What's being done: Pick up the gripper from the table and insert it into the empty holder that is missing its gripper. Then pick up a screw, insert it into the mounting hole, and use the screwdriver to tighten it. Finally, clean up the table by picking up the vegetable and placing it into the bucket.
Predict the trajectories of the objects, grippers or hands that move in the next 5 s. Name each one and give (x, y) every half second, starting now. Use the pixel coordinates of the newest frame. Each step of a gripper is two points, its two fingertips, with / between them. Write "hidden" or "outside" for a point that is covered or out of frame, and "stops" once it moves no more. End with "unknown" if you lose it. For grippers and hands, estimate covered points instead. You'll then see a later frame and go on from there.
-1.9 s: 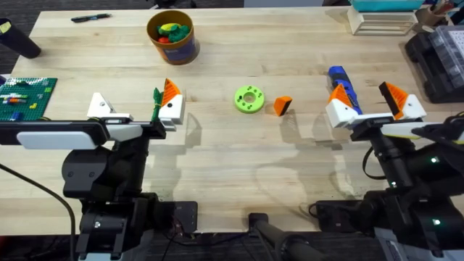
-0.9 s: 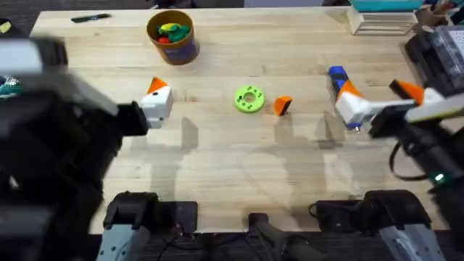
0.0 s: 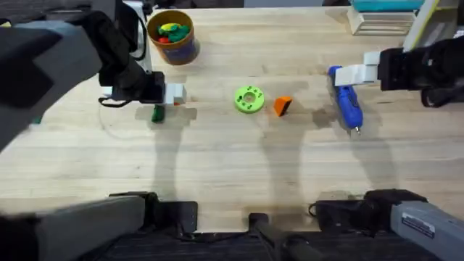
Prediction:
left gripper: (117, 96)/(178, 104) (130, 97)/(180, 111) (124, 75)/(179, 82) (117, 53)/(179, 52) (121, 48)/(186, 48) (143, 69)/(205, 80) (165, 89)/(223, 112) (170, 94)/(227, 119) stops
right gripper: (337, 81)/(377, 80) (337, 81)/(377, 80) (337, 90)/(378, 87) (338, 99)/(378, 94) (338, 104)/(378, 99) (338, 104)/(378, 99) (338, 104)/(378, 99) (337, 102)/(378, 96) (314, 101)/(352, 95) (279, 112)/(310, 100) (274, 114)/(289, 106)

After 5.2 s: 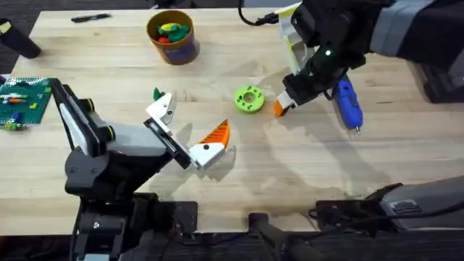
orange gripper finger: (283, 106) (259, 89) (238, 104) (218, 103) (207, 111) (203, 112) (199, 112) (196, 113) (194, 113) (193, 113) (196, 115)
left gripper: (170, 94)/(227, 119) (176, 95)/(232, 126) (184, 97)/(237, 138) (187, 100)/(239, 143) (189, 101)/(239, 145) (187, 100)/(239, 144) (187, 100)/(239, 144) (188, 100)/(239, 145) (188, 100)/(239, 146) (187, 100)/(238, 144) (202, 106)/(240, 149)
right gripper: (279, 111)/(286, 107) (257, 92)/(264, 93) (236, 104)/(242, 110) (219, 101)/(225, 108) (208, 108)/(213, 116) (203, 108)/(208, 116) (198, 109)/(204, 118) (193, 111)/(200, 120) (192, 110)/(199, 120) (190, 108)/(198, 118) (191, 105)/(201, 118)

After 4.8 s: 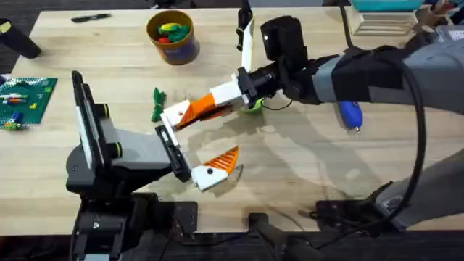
orange gripper finger: (194, 114) (199, 117) (199, 117) (199, 117) (188, 107) (178, 102) stops
left gripper: (188, 101)/(239, 146) (221, 115)/(241, 154) (221, 115)/(241, 154) (221, 115)/(241, 154) (208, 101)/(235, 133) (197, 93)/(227, 121) stops
right gripper: (190, 108)/(199, 119) (193, 102)/(204, 116) (215, 77)/(224, 94) (246, 74)/(266, 82) (233, 106)/(255, 96) (233, 105)/(250, 96) (233, 107)/(246, 97) (233, 108)/(246, 97) (239, 100)/(242, 97) (239, 99)/(242, 96) (236, 74)/(239, 72)

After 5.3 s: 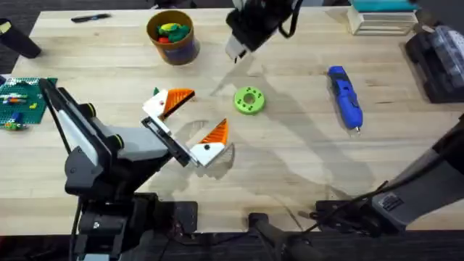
orange gripper finger: (177, 101) (184, 104) (194, 112) (194, 112) (194, 112) (194, 112) (194, 112) (194, 112) (194, 112) (194, 112) (199, 120)
small black screw: (236, 60) (210, 59) hidden hidden hidden hidden hidden hidden hidden hidden (185, 121)
left gripper: (195, 91)/(226, 118) (204, 97)/(232, 128) (215, 107)/(238, 142) (215, 107)/(239, 143) (215, 107)/(239, 143) (215, 107)/(239, 143) (215, 107)/(239, 143) (215, 107)/(239, 143) (215, 107)/(239, 143) (215, 107)/(239, 143) (220, 115)/(233, 135)
right gripper: (234, 59)/(238, 57) (208, 58)/(212, 57) (174, 102)/(178, 101) (175, 107)/(179, 105) (175, 109)/(180, 107) (176, 110)/(181, 109) (177, 112)/(181, 110) (177, 114)/(181, 112) (176, 118)/(180, 110) (173, 125)/(173, 103) (175, 129)/(169, 97)

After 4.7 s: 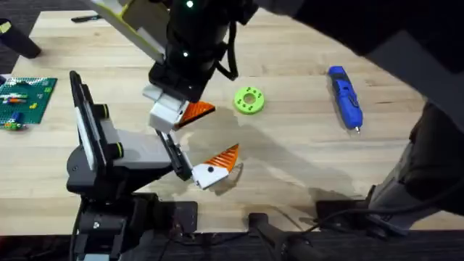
orange gripper finger: (194, 112) (203, 126) (206, 130) stops
small black screw: (181, 112) (188, 126) (190, 131) stops
blue electric screwdriver: (346, 98) (346, 98) (346, 98) (346, 98) (346, 98) (346, 98) (342, 100) (340, 104) (352, 55) (326, 41) (263, 46)
left gripper: (215, 107)/(239, 143) (223, 120)/(229, 129) (225, 123)/(227, 125) stops
right gripper: (172, 127)/(167, 97) (177, 131)/(170, 97) (235, 80)/(247, 52) (301, 92)/(345, 80) (329, 88)/(371, 80) (316, 98)/(360, 85) (324, 94)/(347, 88) (327, 95)/(350, 96) (339, 38)/(360, 39) (315, 3)/(337, 0) (247, 11)/(263, 1)

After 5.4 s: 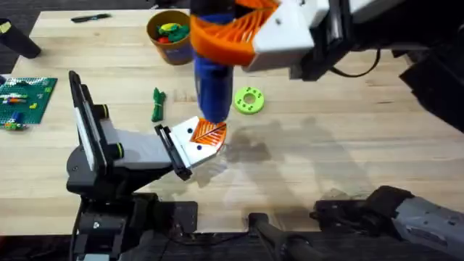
blue electric screwdriver: (213, 51) (170, 61) (160, 65) (161, 68) (161, 69) (159, 64) (175, 54) (223, 50) (271, 46) hidden hidden
right gripper: (191, 18)/(204, 1) (145, 50)/(157, 27) (139, 63)/(149, 38) (142, 68)/(151, 42) (142, 69)/(152, 43) (139, 64)/(149, 38) (155, 55)/(165, 31) (208, 52)/(215, 33) (261, 49)/(266, 34) (282, 54)/(285, 34) (280, 63)/(283, 33)

